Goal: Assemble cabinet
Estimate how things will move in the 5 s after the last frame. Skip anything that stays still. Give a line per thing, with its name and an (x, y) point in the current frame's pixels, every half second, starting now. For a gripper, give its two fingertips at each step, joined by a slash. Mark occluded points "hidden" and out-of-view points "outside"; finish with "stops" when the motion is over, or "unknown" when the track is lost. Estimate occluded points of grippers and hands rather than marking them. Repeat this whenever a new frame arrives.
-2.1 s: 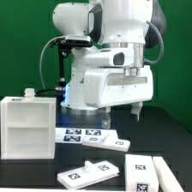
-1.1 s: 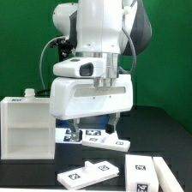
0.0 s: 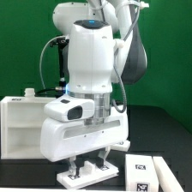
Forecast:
white cabinet door panel with handle: (88, 175) (100, 155) (112, 134) (112, 135) (140, 129) (149, 137) (154, 145) (154, 150) stops
gripper: (73, 175)/(99, 166) (85, 171)/(89, 170) (107, 133)/(108, 133) (113, 131)/(114, 131) (140, 126)/(141, 126) (141, 132)/(142, 131) (157, 145)/(158, 144) (152, 145)/(153, 145) (137, 133)/(154, 128) (133, 131)/(157, 125) (122, 133)/(155, 128)

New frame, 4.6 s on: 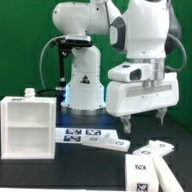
white rectangular cabinet top block: (141, 175) (141, 175) (141, 175) (141, 175) (142, 175) (142, 175) (142, 175) (141, 175) (136, 174) (134, 173) (133, 172)
gripper: (131, 132)/(156, 126) (124, 132)/(157, 127) (119, 145)/(155, 141) (112, 159)/(154, 156) (111, 174)/(154, 174) (114, 179)/(157, 179) (116, 178)/(159, 178) (117, 181)/(161, 181) (106, 184)/(149, 184) (112, 183)/(154, 184) (119, 183)/(148, 184)

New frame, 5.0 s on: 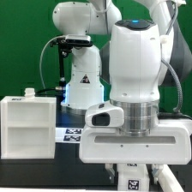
white rectangular cabinet top block: (133, 172) (135, 147) (135, 145) (130, 134) (124, 133) (107, 129) (90, 124) (82, 134) (79, 142) (76, 145) (75, 145)
gripper: (119, 183)/(148, 184) (122, 159)/(151, 158) (124, 158)/(153, 157) (120, 141)/(146, 140) (117, 140)/(142, 138) (107, 134)/(131, 133) (82, 130)/(106, 128) (73, 138)/(96, 136) (70, 152)/(92, 150) (66, 153)/(94, 151) (70, 134)/(103, 131)

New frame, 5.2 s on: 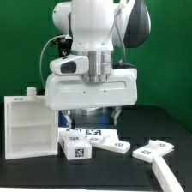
gripper: (74, 129)/(108, 126) (69, 125)/(104, 121) (66, 117)/(104, 114) (33, 112)/(73, 108) (30, 114)/(68, 111) (16, 117)/(53, 114) outside/(32, 111) outside/(31, 112) outside/(24, 110) outside/(22, 120) outside/(23, 123)

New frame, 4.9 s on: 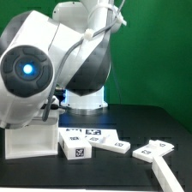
white cabinet body with shelf: (31, 126) (31, 126) (31, 126) (32, 125) (34, 125) (33, 125) (34, 123) (46, 119) (59, 119) (73, 123) (82, 136)
gripper: outside/(23, 124) outside/(25, 119) outside/(23, 120) outside/(21, 120) outside/(22, 119) outside/(12, 118) (5, 118)/(7, 118) (13, 103)/(14, 103) (10, 102)/(12, 102) (36, 110)/(38, 110) (50, 126)/(51, 126)

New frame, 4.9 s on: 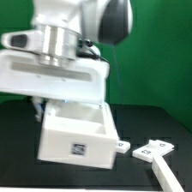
white cabinet body with shelf: (78, 134) (98, 145) (119, 161) (130, 169) (136, 172) stops
gripper: (38, 118)/(40, 118) (63, 133)/(64, 134) (80, 154)/(82, 154) (91, 160)/(93, 160) (100, 171)/(102, 171) (101, 171)/(102, 172) (88, 169)/(112, 172) (78, 139)/(118, 140) (85, 139)/(124, 140) (120, 138)/(156, 139) (134, 135)/(169, 133)

